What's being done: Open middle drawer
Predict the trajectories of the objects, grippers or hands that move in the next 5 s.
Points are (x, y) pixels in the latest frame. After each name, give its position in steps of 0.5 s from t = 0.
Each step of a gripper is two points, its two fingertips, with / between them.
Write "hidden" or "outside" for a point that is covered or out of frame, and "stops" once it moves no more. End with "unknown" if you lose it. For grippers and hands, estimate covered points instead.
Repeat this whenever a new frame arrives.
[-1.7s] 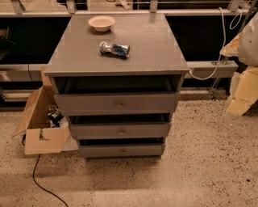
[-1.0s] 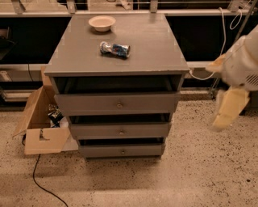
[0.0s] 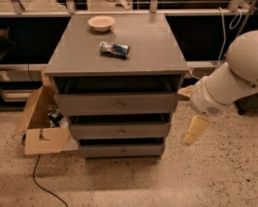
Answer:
robot gripper: (178, 92)/(185, 144) (162, 112)/(167, 158) (149, 125)/(154, 166) (144, 127)/(148, 165) (141, 125)/(145, 161) (141, 121)/(145, 155) (144, 118)/(147, 150) (147, 116)/(149, 146) (148, 118)/(149, 145) (148, 120)/(148, 143) (146, 126)/(146, 140)

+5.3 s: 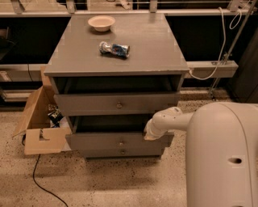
gray drawer with round knob: (120, 133) (120, 133) (120, 133) (120, 133) (120, 133) (120, 133) (120, 133) (120, 136) (120, 140) (120, 146) (120, 146)
robot gripper: (145, 130)/(145, 138) (144, 130)/(145, 138) (144, 131)/(145, 138) (143, 128)/(145, 143) (144, 119)/(148, 152) (144, 120)/(148, 153) (145, 122)/(149, 154) (146, 133)/(149, 154) (147, 144)/(148, 153) (149, 154)/(150, 164) (149, 154)/(150, 164)

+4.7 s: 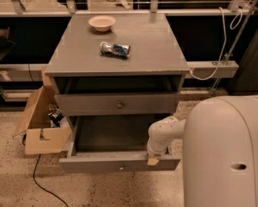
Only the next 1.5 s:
robot gripper: (149, 154)/(150, 165) (149, 154)/(150, 164) (150, 154)/(150, 164) (154, 144)/(158, 173)

